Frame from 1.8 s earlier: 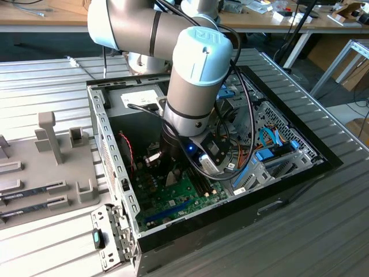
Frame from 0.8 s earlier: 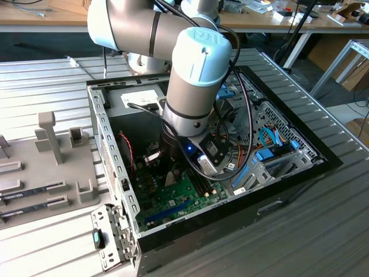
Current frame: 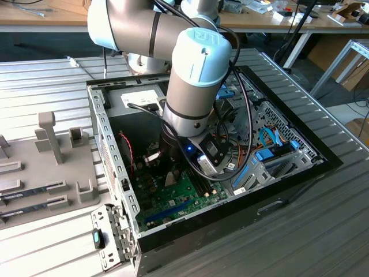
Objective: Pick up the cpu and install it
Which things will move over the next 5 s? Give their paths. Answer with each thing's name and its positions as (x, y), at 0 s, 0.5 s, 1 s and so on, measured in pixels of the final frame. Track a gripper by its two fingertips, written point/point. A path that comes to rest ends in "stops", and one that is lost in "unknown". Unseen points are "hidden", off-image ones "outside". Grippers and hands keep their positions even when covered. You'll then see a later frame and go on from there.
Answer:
gripper: (176, 177)/(163, 181) (175, 176)/(163, 180) (175, 176)/(163, 180) (175, 177)/(163, 180) (175, 177)/(163, 180) (177, 176)/(161, 181) (177, 175)/(162, 179) (178, 172)/(162, 177) (175, 172)/(166, 175) (172, 172)/(171, 173) (179, 170)/(179, 170)

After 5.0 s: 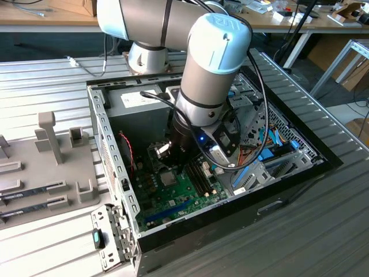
gripper: (179, 170)/(179, 170) (192, 162)/(192, 162) (197, 158)/(197, 158) (197, 158)/(197, 158) (196, 158)/(195, 158) (190, 157)/(189, 157) (187, 153)/(187, 153) (184, 146)/(184, 146) stops

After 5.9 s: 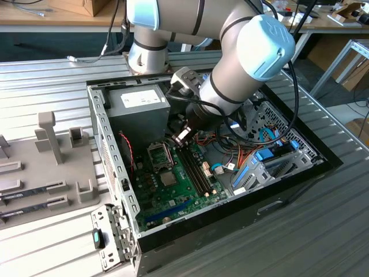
gripper: (179, 141)/(179, 141) (178, 142)/(178, 142) (178, 140)/(178, 140) (176, 140)/(176, 140) (176, 140)/(175, 140) (174, 140)/(174, 141) (173, 141)/(173, 141) (172, 141)/(172, 141) (171, 141)/(171, 142) stops

